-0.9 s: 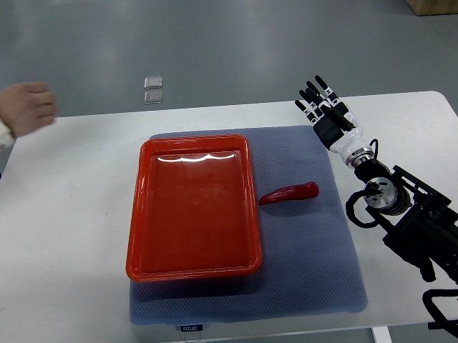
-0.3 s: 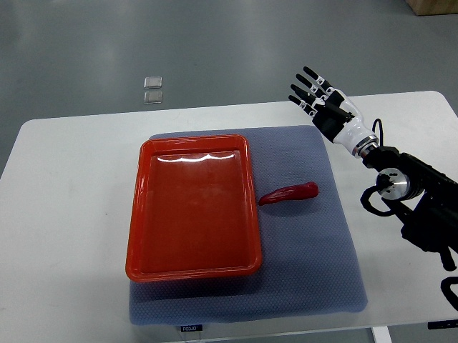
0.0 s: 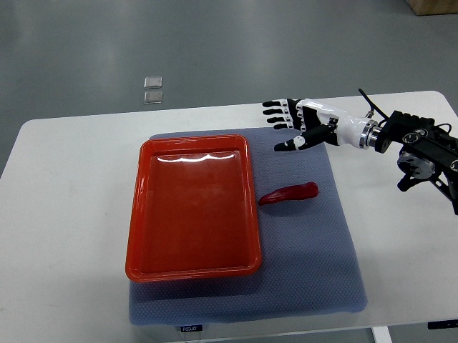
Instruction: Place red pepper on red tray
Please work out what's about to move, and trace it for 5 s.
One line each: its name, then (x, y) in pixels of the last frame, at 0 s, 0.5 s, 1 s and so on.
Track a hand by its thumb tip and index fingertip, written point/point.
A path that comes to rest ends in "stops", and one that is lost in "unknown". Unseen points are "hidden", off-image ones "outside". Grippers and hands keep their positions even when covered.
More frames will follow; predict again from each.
red pepper: (290, 193) (290, 193) (290, 193) (290, 193) (290, 193) (294, 196) (298, 192) (301, 183) (286, 164) (242, 144) (227, 171)
right robot hand: (276, 148)/(263, 104) (320, 182)/(290, 147) (304, 190)/(275, 154) (300, 202)/(272, 164) (300, 208)/(275, 176) (300, 206)/(282, 188) (302, 201)/(287, 188) (304, 191)/(290, 178) (289, 172)/(276, 160) (245, 152)/(230, 137) (229, 176)/(209, 154)

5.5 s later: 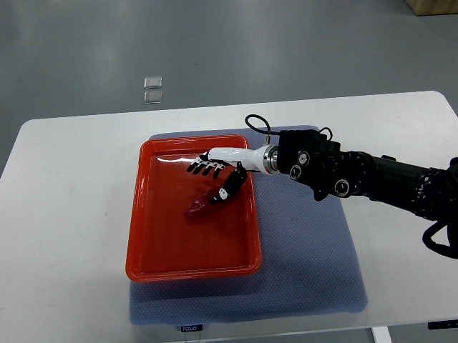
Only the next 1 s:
right robot hand: (213, 201)/(188, 170) (190, 121)/(182, 82) (294, 58)/(303, 46)

